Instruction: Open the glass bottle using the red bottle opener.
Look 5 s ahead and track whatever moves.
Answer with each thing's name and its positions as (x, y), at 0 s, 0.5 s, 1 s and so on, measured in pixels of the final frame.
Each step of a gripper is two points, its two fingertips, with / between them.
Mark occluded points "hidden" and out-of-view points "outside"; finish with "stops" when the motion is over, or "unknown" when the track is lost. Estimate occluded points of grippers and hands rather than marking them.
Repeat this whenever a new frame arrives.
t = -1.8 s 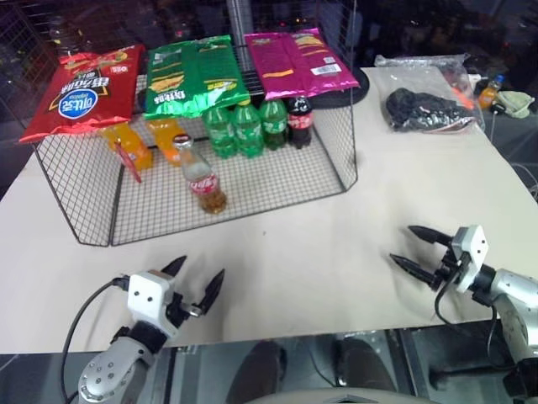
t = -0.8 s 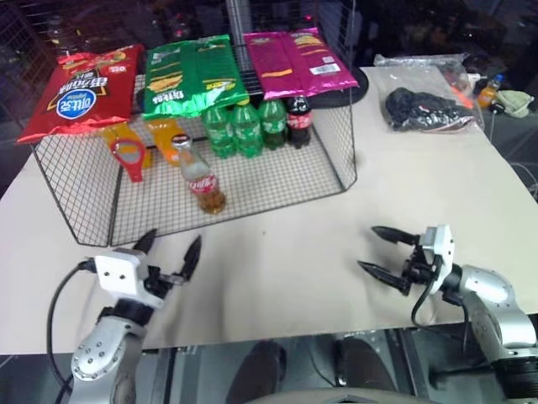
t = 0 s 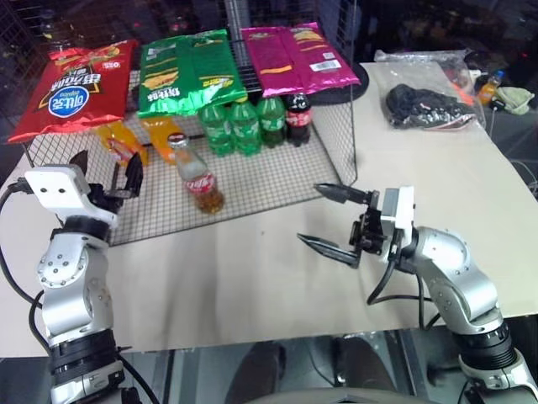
red bottle opener: (122, 151) (122, 154) (121, 151) (128, 165) (139, 187) (206, 178) (282, 173) (299, 195) (304, 193) (309, 190) (335, 176)
left gripper: (87, 150)/(137, 152) (103, 140)/(150, 143) (120, 141)/(134, 141) (133, 158)/(139, 157) (147, 181)/(153, 180) (215, 170)/(220, 172) (293, 169)/(297, 170) (309, 192)/(314, 194) (307, 194)/(316, 202) (304, 196)/(318, 210) (256, 202)/(285, 215)
right gripper: (314, 185)/(297, 235) (314, 184)/(297, 233) (314, 181)/(297, 231) (312, 183)/(296, 232) (310, 185)/(295, 234) (309, 195)/(296, 241) (303, 215)/(288, 249) (308, 213)/(291, 245) (312, 211)/(302, 233) (317, 210)/(312, 220) (339, 195)/(334, 201)

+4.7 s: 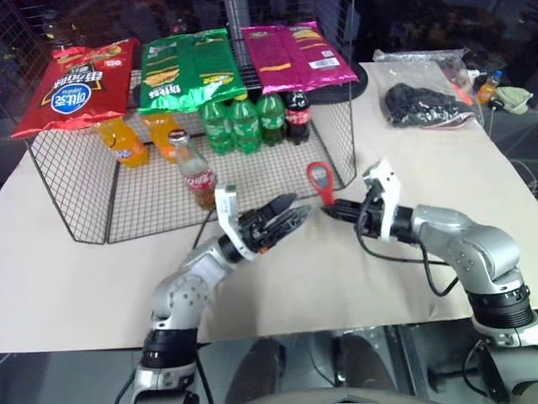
red bottle opener: (322, 182) (344, 173) (340, 175) (340, 176) (339, 178) (343, 173) (352, 163) (350, 162) (347, 161) (345, 161) (335, 159)
glass cola bottle: (198, 174) (202, 173) (200, 173) (199, 172) (200, 168) (258, 183) (283, 199) (283, 200) stops
metal bottle cap: (177, 136) (181, 135) (179, 135) (177, 132) (181, 130) (249, 144) (281, 160) (280, 164) (280, 168) (279, 172) (283, 173)
left gripper: (297, 194)/(312, 207) (230, 207)/(267, 221) (167, 165)/(218, 171) (166, 158)/(211, 159) (182, 158)/(217, 158) (245, 171)/(277, 183) (274, 183)/(302, 201) (274, 179)/(305, 199) (274, 175)/(308, 197) (274, 172)/(309, 194) (278, 167)/(300, 180)
right gripper: (326, 201)/(321, 208) (347, 190)/(343, 196) (344, 193)/(340, 199) (344, 194)/(339, 199) (343, 195)/(339, 201) (347, 189)/(343, 194) (355, 181)/(351, 186) (352, 180)/(348, 185) (350, 179)/(346, 185) (348, 178)/(344, 184) (340, 174)/(334, 181)

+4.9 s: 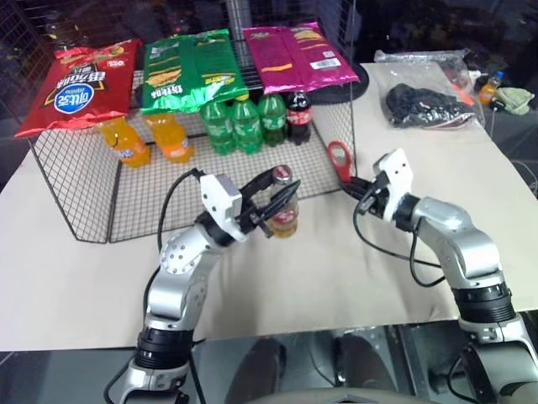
red bottle opener: (340, 160) (311, 156) (308, 174) (295, 170) (297, 170) (293, 172) (295, 163) (298, 154) stops
metal bottle cap: (282, 173) (283, 173) (283, 173) (284, 173) (285, 173) (281, 174) (276, 172) (272, 169) (270, 169) (272, 173) (272, 173)
left gripper: (277, 167)/(300, 180) (278, 167)/(301, 180) (278, 167)/(299, 179) (280, 168)/(301, 180) (280, 169)/(302, 181) (276, 170)/(297, 183) (271, 173)/(296, 189) (267, 176)/(296, 196) (264, 176)/(296, 197) stops
right gripper: (345, 177)/(340, 183) (320, 164)/(314, 172) (319, 173)/(317, 181) (308, 166)/(307, 176) (311, 162)/(311, 174) (308, 163)/(308, 175) (310, 158)/(308, 169) (312, 152)/(308, 163) stops

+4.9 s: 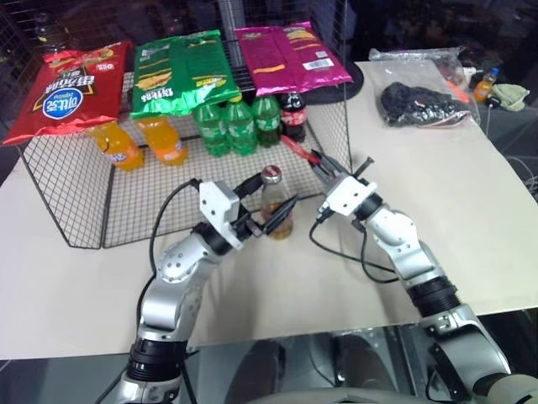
red bottle opener: (299, 150) (299, 150) (299, 150) (299, 152) (298, 154) (289, 164) (281, 173) (278, 174) stops
left gripper: (265, 172)/(298, 195) (265, 172)/(298, 195) (264, 170)/(297, 194) (264, 168)/(294, 187) (265, 168)/(290, 178) (264, 170)/(287, 182) (262, 171)/(285, 185) (262, 172)/(284, 185) stops
right gripper: (313, 150)/(308, 162) (313, 150)/(308, 162) (313, 151)/(308, 162) (312, 152)/(308, 163) (310, 153)/(307, 164) (303, 158)/(302, 170) (296, 162)/(297, 176) (294, 163)/(295, 177) (292, 163)/(294, 176) (290, 165)/(292, 178) (288, 168)/(290, 179)

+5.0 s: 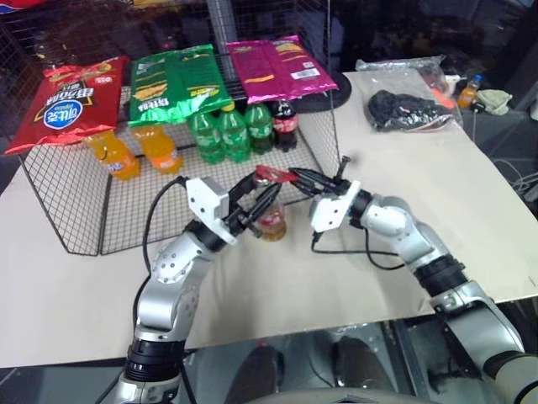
red bottle opener: (276, 174) (272, 172) (270, 169) (276, 163) (286, 164) (292, 167) stops
left gripper: (260, 171)/(281, 183) (258, 171)/(282, 180) (260, 173)/(288, 186) (260, 174)/(293, 194) (259, 173)/(297, 198) (257, 174)/(295, 199) (255, 174)/(290, 200) (254, 175)/(289, 202) (256, 177)/(288, 201) (256, 178)/(284, 198) (257, 178)/(282, 195)
right gripper: (288, 168)/(290, 179) (286, 163)/(288, 176) (283, 162)/(285, 175) (289, 158)/(289, 171) (299, 160)/(299, 172) (304, 163)/(303, 175) stops

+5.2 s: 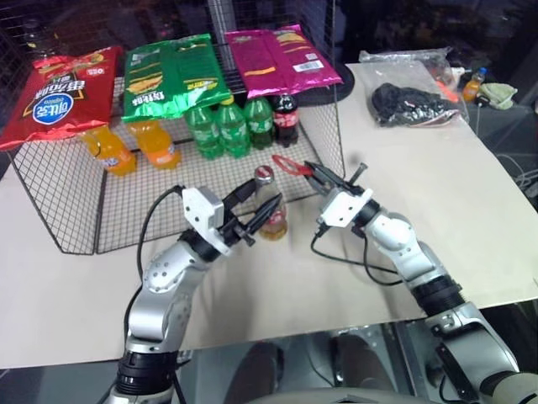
red bottle opener: (292, 166) (290, 165) (288, 167) (277, 172) (273, 173) (275, 172) (277, 170) (275, 168) (287, 141) (298, 122) (298, 123)
metal bottle cap: (264, 173) (264, 173) (266, 171) (263, 174) (261, 174) (262, 174) (266, 173) (269, 170) (241, 350) hidden hidden
right gripper: (304, 161)/(303, 174) (303, 161)/(303, 173) (302, 162)/(301, 174) (291, 164)/(292, 178) (287, 166)/(288, 179) (289, 165)/(291, 177) (292, 159)/(294, 172) (290, 149)/(295, 163) (305, 126)/(307, 142) (316, 115)/(316, 130) (318, 119)/(318, 135)

